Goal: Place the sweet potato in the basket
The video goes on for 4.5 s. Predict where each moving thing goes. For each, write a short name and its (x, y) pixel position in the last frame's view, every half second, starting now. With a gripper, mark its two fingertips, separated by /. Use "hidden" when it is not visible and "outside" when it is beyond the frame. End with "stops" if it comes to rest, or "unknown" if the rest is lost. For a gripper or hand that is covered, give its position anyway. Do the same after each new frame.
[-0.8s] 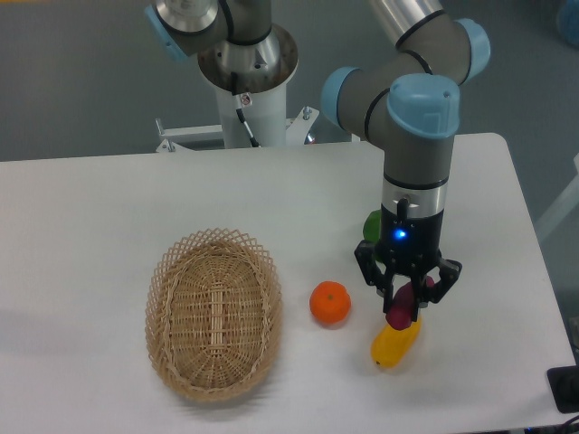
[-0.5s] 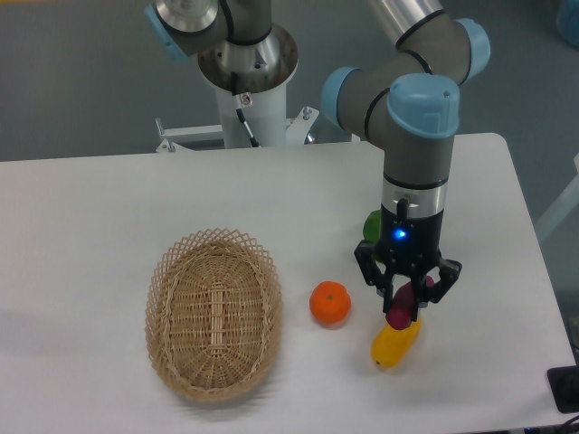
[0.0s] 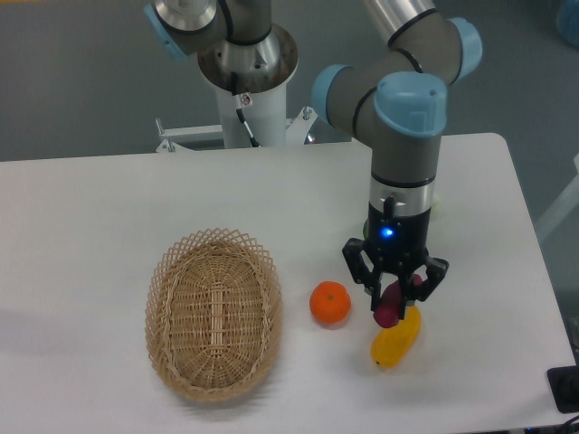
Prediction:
purple sweet potato: (395, 301) (323, 311) (240, 315) (231, 316) (223, 317) stops
gripper: (406, 315)/(380, 307) (329, 325)/(304, 318) (238, 329)/(217, 321) (222, 331)/(203, 322) (224, 333)/(206, 324) (222, 335)/(204, 325) (231, 343)/(191, 322) (266, 363)/(218, 344) (359, 320)/(305, 302) (408, 290)/(353, 268)

